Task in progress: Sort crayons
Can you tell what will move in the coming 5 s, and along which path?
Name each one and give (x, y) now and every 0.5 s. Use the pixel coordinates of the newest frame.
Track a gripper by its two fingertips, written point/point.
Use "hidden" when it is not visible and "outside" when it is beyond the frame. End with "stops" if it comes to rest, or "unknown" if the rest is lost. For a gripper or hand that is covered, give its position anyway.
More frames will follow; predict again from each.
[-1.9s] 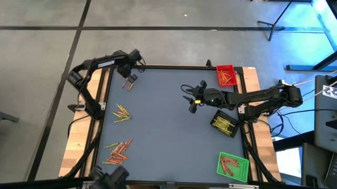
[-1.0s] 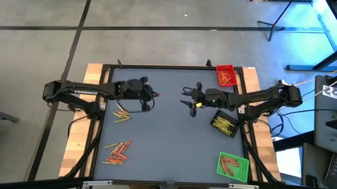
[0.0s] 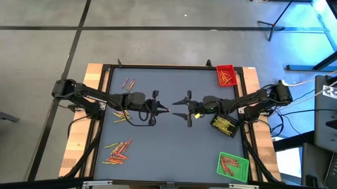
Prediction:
orange crayon: (167, 110) (168, 111) (169, 110) hidden hidden hidden hidden hidden (224, 75) stops
robot's left gripper: (170, 110)/(170, 111) (170, 111)/(170, 111) (170, 110)/(170, 112) (170, 104)/(170, 109) (170, 104)/(170, 109) (170, 104)/(170, 109) (170, 104)/(170, 109) (170, 104)/(170, 109) (160, 89)/(161, 93) (136, 72)/(139, 75) (126, 77)/(129, 79)
robot's right gripper: (172, 113)/(172, 105) (166, 115)/(166, 108) (166, 111)/(166, 110) (186, 89)/(186, 88) (208, 69)/(209, 68) (219, 68)/(220, 68) (220, 73)/(223, 72) (202, 73)/(207, 69) (187, 90)/(190, 85) (187, 92)/(190, 87) (186, 94)/(189, 88)

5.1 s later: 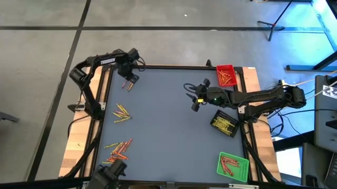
red crayon: (125, 83) (125, 83) (125, 83) (125, 82) hidden (165, 96) (169, 108) (171, 108) (171, 108) hidden hidden
robot's left gripper: (126, 78)/(129, 80) (125, 80)/(127, 81) (126, 81)/(128, 82) (128, 80)/(128, 80) (152, 73)/(152, 73) (167, 97)/(167, 98) (171, 107)/(171, 108) (173, 107)/(173, 108) (172, 107)/(172, 109) (168, 108)/(168, 113) (168, 108)/(167, 113)
robot's right gripper: (186, 94)/(189, 88) (186, 94)/(189, 88) (186, 94)/(189, 88) (186, 94)/(189, 88) (186, 103)/(187, 97) (183, 106)/(184, 98) (175, 111)/(174, 102) (169, 114)/(169, 107) (170, 110)/(170, 109) (188, 126)/(188, 125) (212, 152)/(212, 151)

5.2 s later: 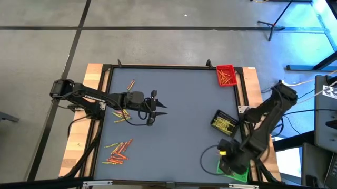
red crayon: (131, 84) (131, 84) (131, 84) hidden (131, 84) (131, 84) (131, 84) hidden hidden (164, 104) (166, 106)
robot's left gripper: (168, 108)/(167, 113) (168, 109)/(167, 113) (165, 103)/(165, 107) (149, 90)/(150, 94) (132, 79)/(134, 82) (128, 82)/(131, 85) (129, 84)/(131, 86) (130, 83)/(130, 84) (142, 75)/(142, 76) (162, 97)/(162, 97) (169, 107)/(169, 107)
robot's right gripper: (220, 160)/(221, 159) (230, 168)/(233, 166) (205, 138)/(208, 132) (197, 104)/(200, 99) (183, 101)/(185, 96) (181, 104)/(183, 98) (182, 104)/(183, 98) (181, 104)/(183, 99) (181, 104)/(183, 98) (173, 106)/(174, 101) (166, 111)/(166, 105)

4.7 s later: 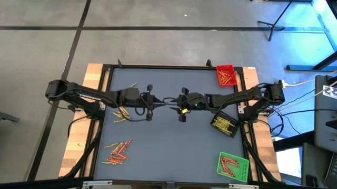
red crayon: (164, 104) (168, 107) (168, 108) (173, 109) hidden hidden hidden hidden hidden hidden (232, 165)
robot's left gripper: (166, 103)/(166, 104) (170, 107)/(170, 108) (170, 108)/(170, 109) (167, 105)/(167, 110) (163, 104)/(163, 110) (163, 104)/(163, 110) (163, 104)/(163, 109) (164, 104)/(164, 109) (164, 103)/(164, 109) (152, 91)/(154, 95) (136, 77)/(139, 80)
robot's right gripper: (170, 108)/(171, 102) (165, 112)/(166, 106) (165, 111)/(165, 110) (168, 111)/(168, 110) (188, 120)/(188, 119) (213, 144)/(213, 143) (232, 163)/(232, 162) (237, 166)/(239, 164) (220, 153)/(222, 149) (201, 120)/(203, 116) (199, 111)/(201, 107)

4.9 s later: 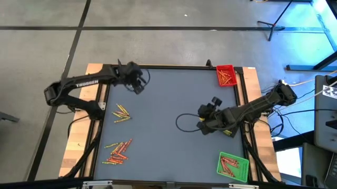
yellow crayon: hidden hidden (132, 86) (132, 86) (132, 86) hidden hidden (166, 106) (167, 111) (168, 114) hidden
robot's left gripper: (138, 78)/(141, 82) (134, 81)/(136, 83) (132, 83)/(134, 86) (134, 85)/(134, 85) (134, 87)/(134, 87) (142, 84)/(142, 84) (162, 90)/(162, 91) (169, 106)/(169, 106) (172, 114)/(171, 114) (172, 114)/(172, 114) (168, 110)/(167, 114)
robot's right gripper: (200, 111)/(202, 107) (198, 113)/(201, 109) (198, 113)/(201, 109) (199, 115)/(201, 111) (199, 115)/(201, 111) (197, 115)/(200, 111) (188, 114)/(191, 107) (176, 115)/(178, 107) (167, 118)/(168, 110) (167, 115)/(167, 114) (176, 117)/(176, 116)

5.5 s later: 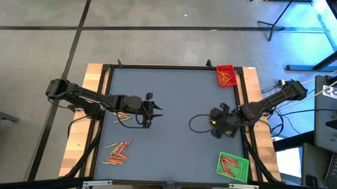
yellow crayon: (124, 110) (124, 110) (124, 110) hidden hidden hidden hidden hidden hidden hidden (167, 108)
robot's left gripper: (163, 110)/(163, 115) (163, 110)/(163, 115) (162, 109)/(162, 114) (144, 107)/(144, 111) (129, 108)/(129, 112) (128, 110)/(127, 114) (128, 110)/(127, 114) (127, 108)/(126, 112) (127, 108)/(126, 110) (138, 103)/(138, 103) (166, 106)/(166, 106)
robot's right gripper: (209, 122)/(209, 121) (225, 125)/(226, 124) (222, 127)/(225, 122) (199, 118)/(201, 112) (193, 118)/(195, 112) (193, 120)/(195, 113) (193, 120)/(195, 113) (193, 120)/(195, 113) (193, 119)/(195, 113) (193, 118)/(195, 112) (187, 118)/(190, 110)

